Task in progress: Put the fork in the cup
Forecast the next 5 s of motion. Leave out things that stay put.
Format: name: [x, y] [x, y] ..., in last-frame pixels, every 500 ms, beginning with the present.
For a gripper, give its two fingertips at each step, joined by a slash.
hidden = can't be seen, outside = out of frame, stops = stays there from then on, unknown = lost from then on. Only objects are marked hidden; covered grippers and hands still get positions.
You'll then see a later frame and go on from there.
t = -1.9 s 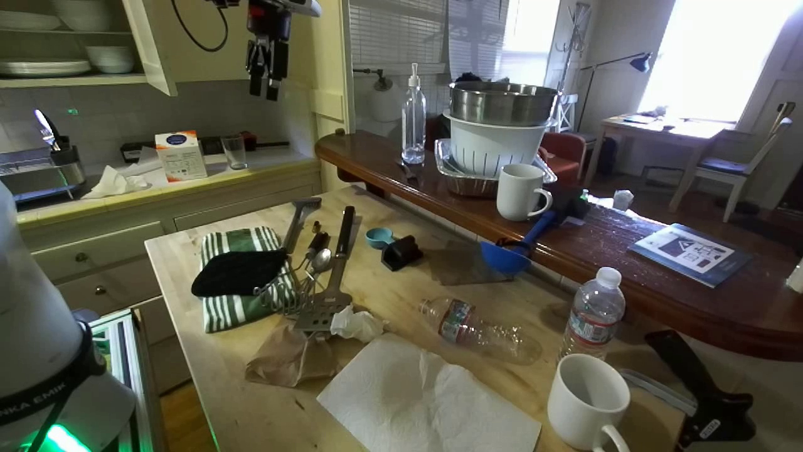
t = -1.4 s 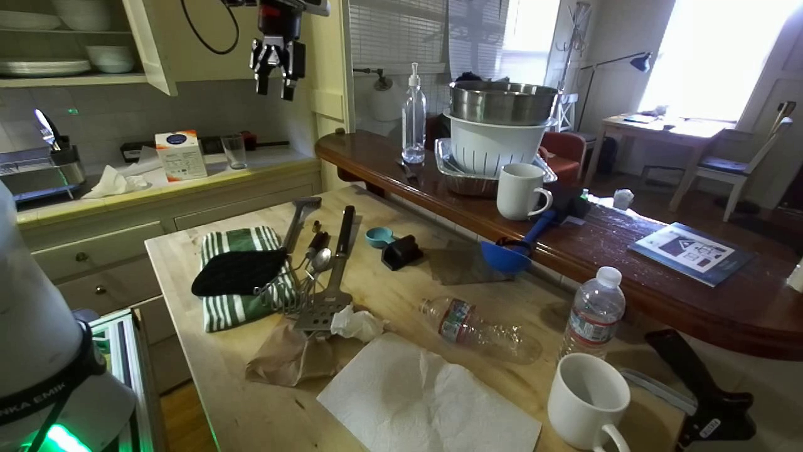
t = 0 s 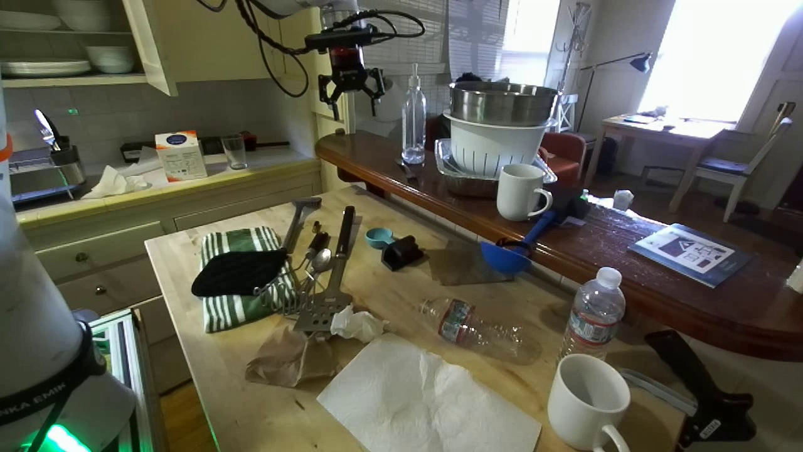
gripper: [376, 116]/[341, 121] [401, 132]/[369, 139] [400, 146]/[369, 151] [406, 148]/[375, 154] [407, 137]/[377, 146] [400, 131]/[370, 138] [403, 150]/[375, 154] [404, 154]/[377, 156] [413, 161]/[386, 162] [416, 165]/[389, 164] [408, 167]/[388, 165]

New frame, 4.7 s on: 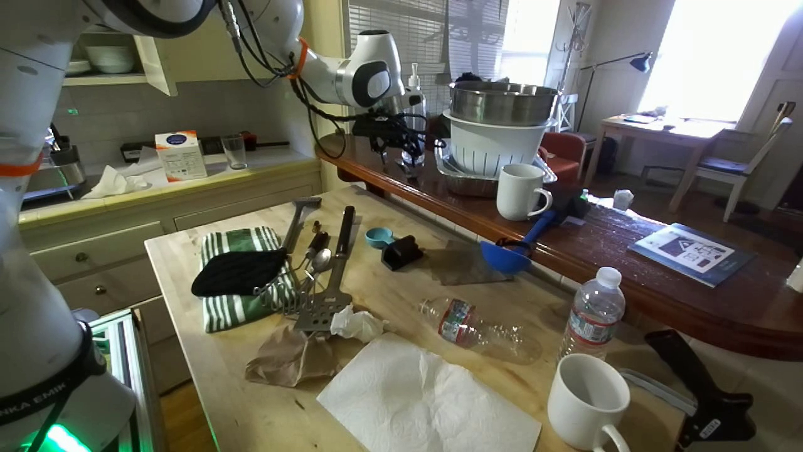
metal fork: [404, 167] [403, 168] [399, 168] [393, 167] [391, 167] [386, 167] [374, 161] [353, 148] [355, 152] [365, 146] [386, 145]
gripper: [415, 166]/[387, 164] [407, 167]/[388, 165] [405, 169]/[389, 167] [401, 169]/[388, 167] [403, 172]/[385, 169] [391, 170]/[388, 170] [383, 163]/[380, 162] [354, 149]/[351, 148] [354, 154]/[350, 153] [366, 148]/[363, 147] [387, 149]/[385, 147]

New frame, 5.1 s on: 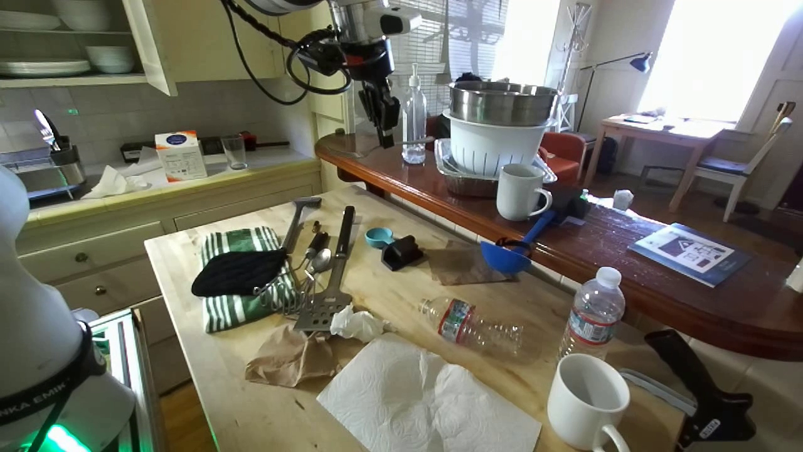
metal fork: [391, 144] [438, 138] [482, 131] [522, 122] [545, 121] [556, 120] [563, 123] [564, 131] [561, 137] [555, 145] [548, 154]
gripper: [390, 148]/[388, 146] [429, 145]/[428, 144] [480, 132]/[479, 130] [528, 115]/[527, 113] [552, 121]/[550, 119] [555, 119]/[554, 118] [569, 119]/[568, 118] [567, 128]/[566, 127] [564, 135]/[563, 134] [558, 144]/[557, 142] [550, 152]/[549, 151]

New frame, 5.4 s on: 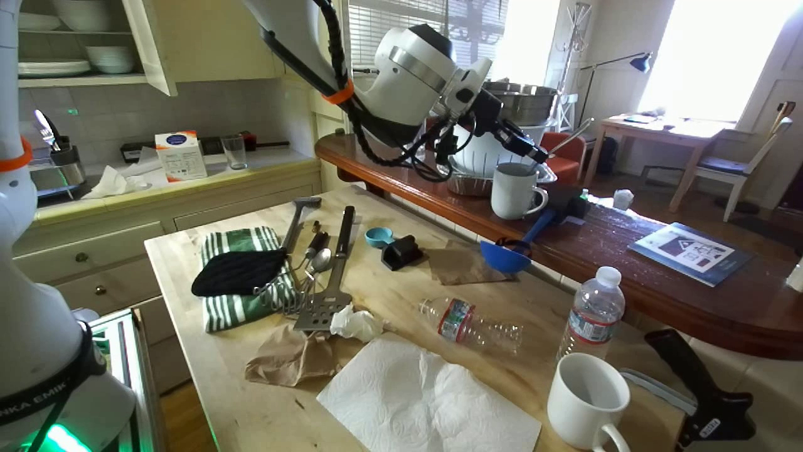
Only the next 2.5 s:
gripper: [545, 159]/[544, 157] [542, 162]/[541, 161] [542, 163]/[538, 157] [540, 152]/[532, 139] [490, 125]/[486, 116] [436, 89]/[429, 87]

